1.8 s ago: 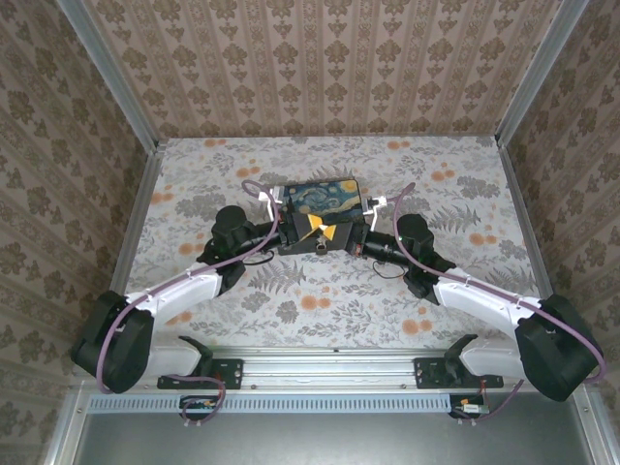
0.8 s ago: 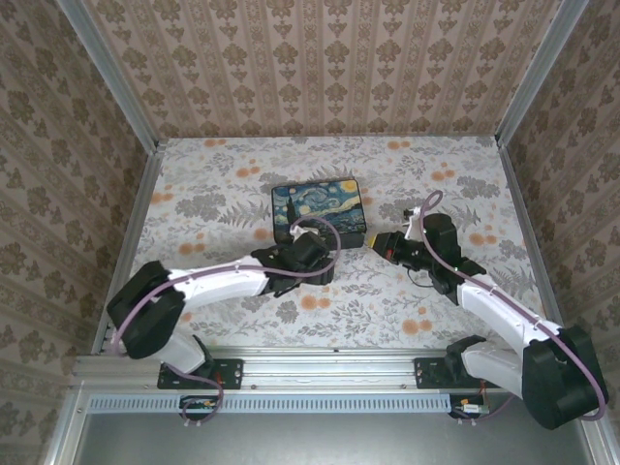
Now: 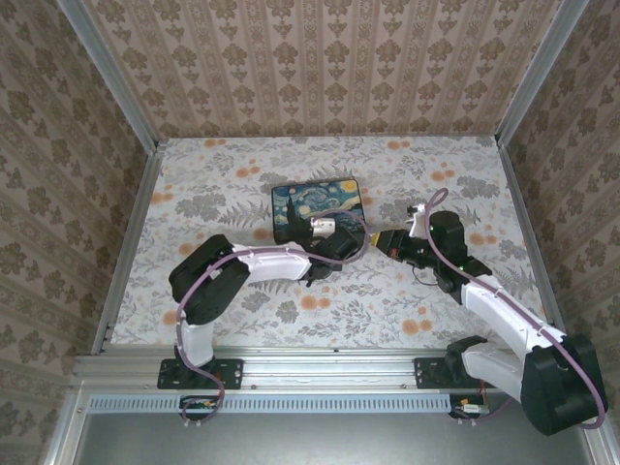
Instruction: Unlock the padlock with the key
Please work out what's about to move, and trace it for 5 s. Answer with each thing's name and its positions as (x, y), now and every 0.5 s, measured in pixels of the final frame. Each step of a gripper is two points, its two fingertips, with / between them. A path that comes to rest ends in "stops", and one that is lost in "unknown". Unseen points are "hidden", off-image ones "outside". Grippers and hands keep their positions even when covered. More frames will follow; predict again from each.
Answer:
black tin box with Starry Night lid: (319, 216) (319, 215) (319, 231) (317, 236) (319, 235) (320, 231) (313, 224) (313, 224) (311, 227) (309, 233) (309, 234)
small dark padlock: hidden hidden hidden (315, 245) (316, 243) (323, 219) (316, 210) (316, 210) (315, 214) (314, 219) (314, 220)
silver key with spare keys on a ring: (371, 238) (372, 237) (375, 238) (380, 244) (383, 244) (379, 243) (351, 254) (343, 254) (343, 254) (347, 247) (349, 241)
robot's left gripper: (315, 251)/(330, 252) (316, 251)/(325, 251) (312, 257)/(322, 257) (306, 267)/(315, 265) (313, 248)/(320, 246) (299, 213)/(318, 213) (263, 188)/(281, 184) (274, 167)/(286, 165) (294, 196)/(305, 194) (303, 209)/(314, 208) (306, 204)/(314, 227)
robot's right gripper: (373, 238)/(373, 238) (374, 238)/(374, 238) (378, 241)/(379, 241) (387, 247)/(388, 247) (387, 248)/(387, 248) (383, 249)/(383, 249) (356, 258)/(356, 258) (348, 256)/(348, 256) (347, 259)/(347, 259) (354, 251)/(354, 251) (354, 246)/(355, 246)

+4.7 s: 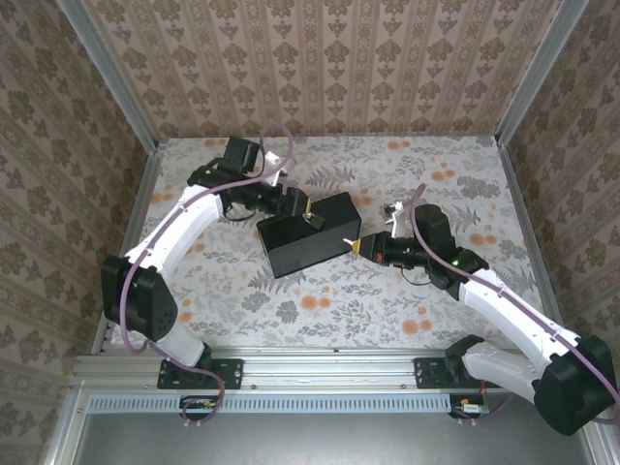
silver key with spare keys on a ring: (350, 242) (349, 240) (348, 239) (346, 239) (346, 238) (344, 236) (339, 233) (337, 232) stops
robot's left gripper: (295, 206)/(310, 208) (308, 207)/(307, 233) (319, 207)/(313, 230) (324, 209)/(316, 230) (329, 215)/(321, 234) (330, 219)/(325, 230) (328, 223)/(323, 233) stops
robot's right gripper: (354, 247)/(354, 247) (356, 244)/(356, 244) (354, 242)/(354, 242) (352, 242)/(352, 242) (352, 242)/(352, 242) (351, 240)/(351, 241) (344, 232)/(344, 232) (342, 233)/(342, 233) (339, 233)/(340, 233) stops

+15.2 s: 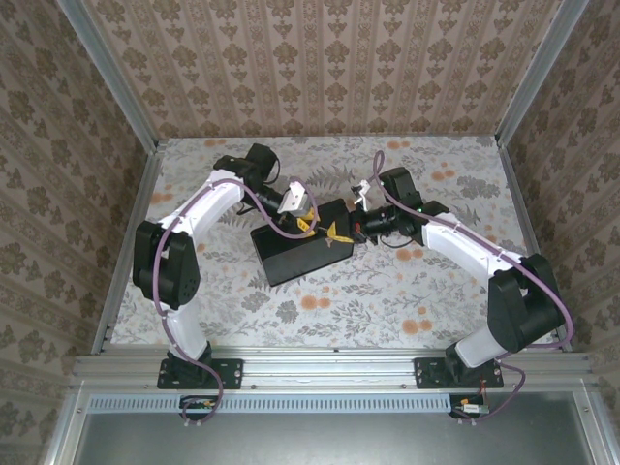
robot's right gripper: (328, 235)/(328, 235) (327, 235)/(327, 235) (329, 234)/(329, 234) (329, 234)/(330, 234) (334, 234)/(334, 234) (338, 235)/(338, 235) (348, 239)/(348, 239) (345, 239)/(345, 239) (337, 236)/(338, 236) stops

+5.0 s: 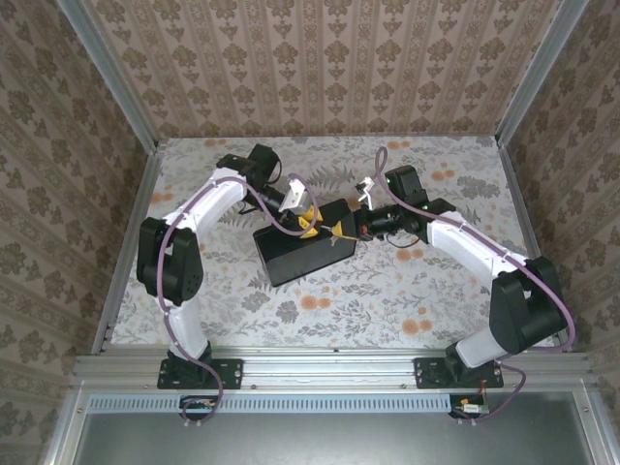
silver key with spare keys on a ring: (329, 231) (329, 231) (328, 232) (329, 233) (329, 235) (328, 240) (329, 243) stops
robot's right gripper: (334, 232)/(335, 232) (334, 233)/(334, 233) (331, 235)/(332, 235) (332, 236)/(332, 236) (333, 237)/(333, 237) (332, 243)/(332, 243) (334, 246)/(334, 246) stops

